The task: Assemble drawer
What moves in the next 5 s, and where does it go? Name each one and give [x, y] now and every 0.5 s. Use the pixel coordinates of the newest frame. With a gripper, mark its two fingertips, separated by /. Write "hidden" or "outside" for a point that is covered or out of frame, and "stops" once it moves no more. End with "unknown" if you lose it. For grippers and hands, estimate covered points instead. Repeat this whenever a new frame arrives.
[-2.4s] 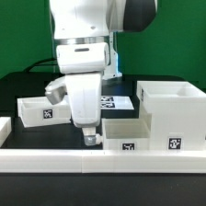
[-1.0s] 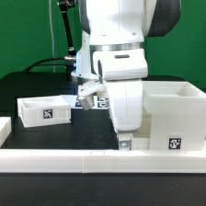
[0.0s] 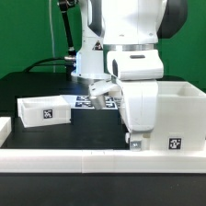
white drawer with knob: [155, 136] [159, 134] [158, 136] stops
gripper: [134, 148]/[127, 134] [138, 147]/[132, 132] [100, 140]/[96, 128] [74, 105]/[76, 100] [66, 98]/[71, 94] [56, 99]/[75, 95] [54, 95]/[81, 93] [54, 95]/[81, 92] [53, 96]/[78, 93] [54, 97]/[79, 94] [52, 103]/[77, 99]

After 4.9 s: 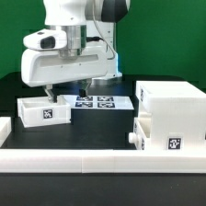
white drawer with knob: [44, 111] [44, 111] [44, 111] [45, 111] [51, 109] [74, 101] [85, 104] [93, 107] [99, 108] [106, 109] [111, 111]
gripper: [54, 102]/[79, 98] [47, 107]/[72, 104] [48, 113]/[72, 109] [57, 112]/[64, 111] [63, 111]/[64, 111] [90, 99]/[91, 99] [93, 100]/[95, 100] [93, 102]/[93, 101] [92, 102]/[92, 101] [98, 105]/[98, 104] [99, 107]/[99, 106]

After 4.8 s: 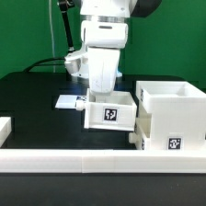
white drawer with knob: [110, 110] [112, 112] [114, 113] [116, 115] [119, 115] [123, 116] [124, 116] [124, 117] [125, 117] [127, 116] [130, 116]
gripper: [99, 106]/[99, 105] [101, 108]/[101, 108] [102, 109]/[102, 108] [109, 111]/[108, 110] [112, 111]/[112, 111] [112, 112]/[112, 111] [112, 112]/[112, 111] [112, 113]/[112, 112] [111, 113]/[111, 112] [111, 113]/[111, 112] [118, 113]/[118, 112]

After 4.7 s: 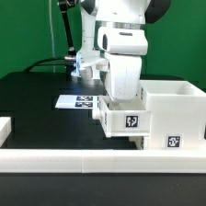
white drawer with knob: [127, 116] [132, 116] [132, 117] [132, 117] [132, 117] [132, 117] [132, 117] [132, 117] [134, 117] [150, 117] [161, 117]
gripper: [112, 112]/[112, 112] [119, 113]/[118, 112] [121, 111]/[120, 108] [122, 100]/[118, 92] [87, 94]/[85, 85] [80, 117]/[78, 105] [81, 122]/[80, 109] [94, 123]/[92, 109] [100, 124]/[97, 110] [117, 125]/[113, 111] [138, 125]/[131, 110]

